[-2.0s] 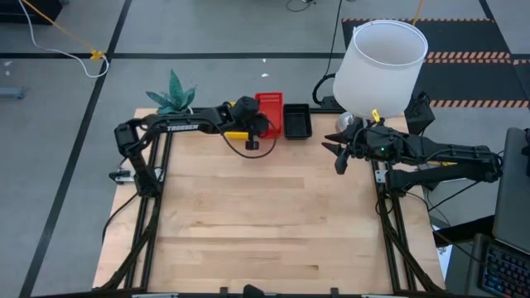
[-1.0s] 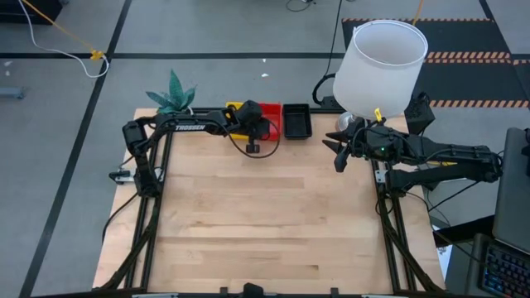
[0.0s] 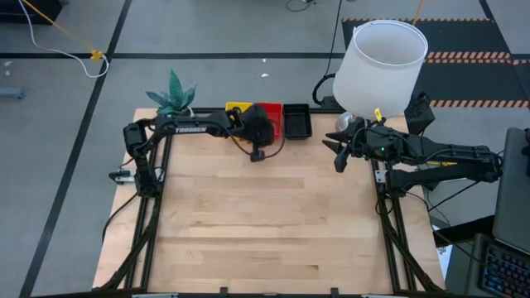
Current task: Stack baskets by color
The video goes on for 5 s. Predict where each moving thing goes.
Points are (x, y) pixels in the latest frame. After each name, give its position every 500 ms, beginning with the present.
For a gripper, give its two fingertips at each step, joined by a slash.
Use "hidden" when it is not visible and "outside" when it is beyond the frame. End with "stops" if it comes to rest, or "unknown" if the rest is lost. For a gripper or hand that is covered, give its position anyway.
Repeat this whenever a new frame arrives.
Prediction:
robot's left gripper: (270, 141)/(270, 142) (261, 139)/(261, 139) (263, 139)/(263, 139) (266, 134)/(266, 135) (262, 136)/(262, 137) (246, 144)/(246, 144) (233, 173)/(233, 173) (229, 182)/(229, 183) (230, 173)/(231, 173) (232, 165)/(232, 166) (232, 161)/(232, 161)
robot's right gripper: (323, 140)/(326, 135) (323, 141)/(326, 136) (323, 141)/(326, 136) (323, 141)/(326, 136) (321, 144)/(324, 140) (319, 148)/(319, 148) (323, 146)/(323, 146) (322, 151)/(322, 151) (323, 165)/(323, 165) (329, 177)/(329, 177) (331, 177)/(331, 177)

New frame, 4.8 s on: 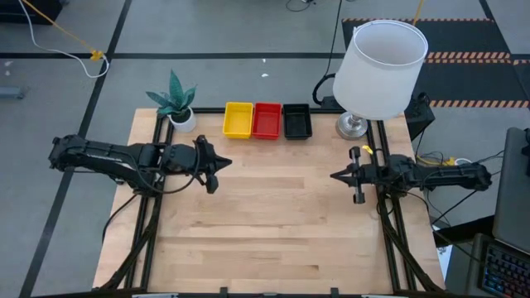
robot's left gripper: (232, 162)/(232, 162) (232, 161)/(232, 161) (231, 163)/(231, 163) (228, 169)/(228, 169) (221, 178)/(221, 178) (216, 186)/(216, 186) (211, 188)/(211, 188) (209, 178)/(209, 179) (210, 171)/(210, 172) stops

